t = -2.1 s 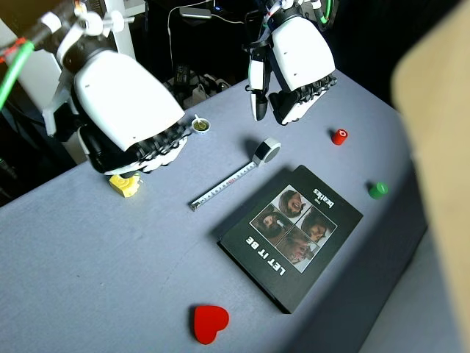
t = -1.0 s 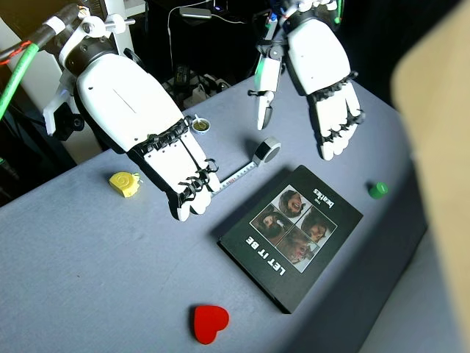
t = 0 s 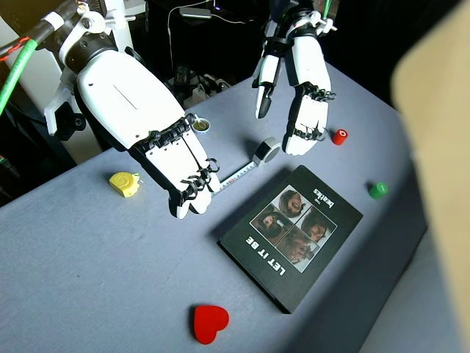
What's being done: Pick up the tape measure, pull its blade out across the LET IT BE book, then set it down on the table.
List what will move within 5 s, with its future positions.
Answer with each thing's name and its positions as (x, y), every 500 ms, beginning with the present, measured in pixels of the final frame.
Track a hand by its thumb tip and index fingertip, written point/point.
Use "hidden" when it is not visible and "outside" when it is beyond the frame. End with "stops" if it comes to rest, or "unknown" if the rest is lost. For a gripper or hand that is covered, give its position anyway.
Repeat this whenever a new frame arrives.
grey tape measure: (267, 152) (267, 152) (267, 152) (267, 152) (267, 152) (266, 151) (265, 151) (264, 151) (258, 144) (281, 144) (317, 147)
left robot hand: (176, 156) (179, 155) (179, 154) (180, 154) (187, 151) (195, 148) (200, 147) (200, 147) (208, 139) (215, 151) (243, 168)
right robot hand: (259, 118)/(289, 152) (257, 122)/(283, 153) (258, 127)/(280, 155) (262, 132)/(282, 159) (264, 135)/(282, 161) (263, 137)/(280, 163) (262, 138)/(278, 164) (258, 139)/(273, 165) (254, 136)/(263, 158) (274, 136)/(283, 158) (310, 139)/(323, 163)

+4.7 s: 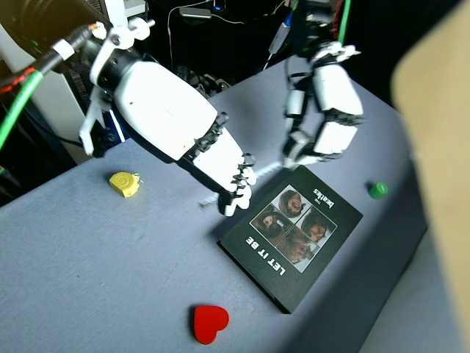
grey tape measure: (297, 146) (331, 148) (342, 140) stops
left robot hand: (217, 162) (261, 173) (316, 180) (305, 185) (296, 189) (291, 192) (291, 192) (291, 193) (287, 194) (285, 196) (283, 197)
right robot hand: (289, 136)/(300, 160) (323, 141)/(338, 164) (330, 132)/(346, 157) stops

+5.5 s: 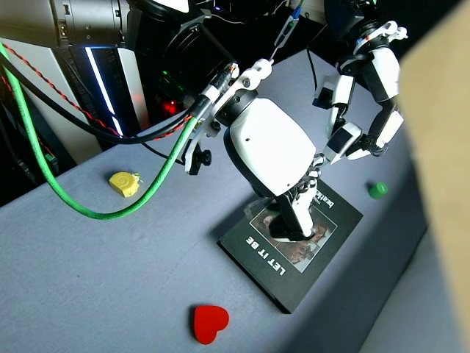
grey tape measure: (343, 141) (341, 141) (339, 141) (339, 141) (339, 141) (340, 141) (341, 142) (342, 143) (346, 148) (349, 153) (350, 157)
left robot hand: (281, 198) (275, 202) (261, 215) (251, 224) (242, 237) (231, 254) (220, 270) (211, 284) (211, 282) (211, 280) (224, 272)
right robot hand: (331, 133)/(348, 157) (330, 133)/(346, 157) (328, 133)/(344, 157) (328, 133)/(344, 157) (328, 133)/(344, 157) (329, 134)/(345, 157) (329, 134)/(347, 157) (330, 136)/(348, 158) (334, 141)/(351, 163) (338, 146)/(355, 167) (339, 150)/(356, 171)

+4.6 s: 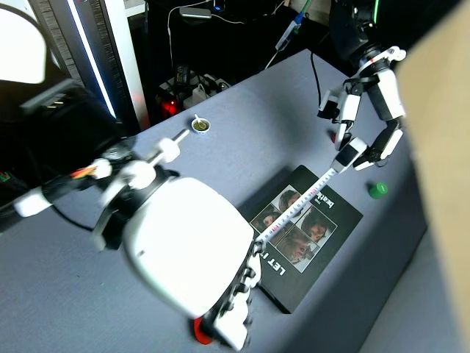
grey tape measure: (350, 154) (350, 158) (347, 160) (345, 160) (339, 159) (339, 159) (339, 159) (327, 145) (314, 133) (302, 130) (294, 135)
left robot hand: (211, 280) (227, 270) (247, 210) (246, 204) (247, 193) (247, 193) (247, 193) (246, 191) (245, 189) (244, 186) (244, 182)
right robot hand: (339, 147)/(355, 168) (339, 151)/(356, 171) (336, 152)/(352, 172) (335, 152)/(351, 171) (329, 153)/(345, 171) (329, 153)/(345, 171) (328, 153)/(344, 171) (317, 137)/(332, 158) (305, 126)/(319, 145) (296, 123)/(312, 142) (294, 127)/(317, 148)

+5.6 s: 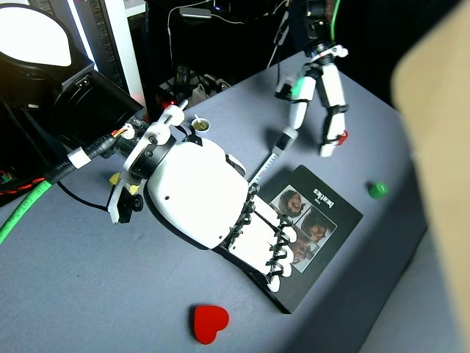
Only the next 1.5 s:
left robot hand: (243, 179) (235, 184) (227, 189) (220, 193)
right robot hand: (291, 131)/(324, 155) (299, 131)/(331, 149) (308, 131)/(339, 144) (315, 132)/(345, 139)

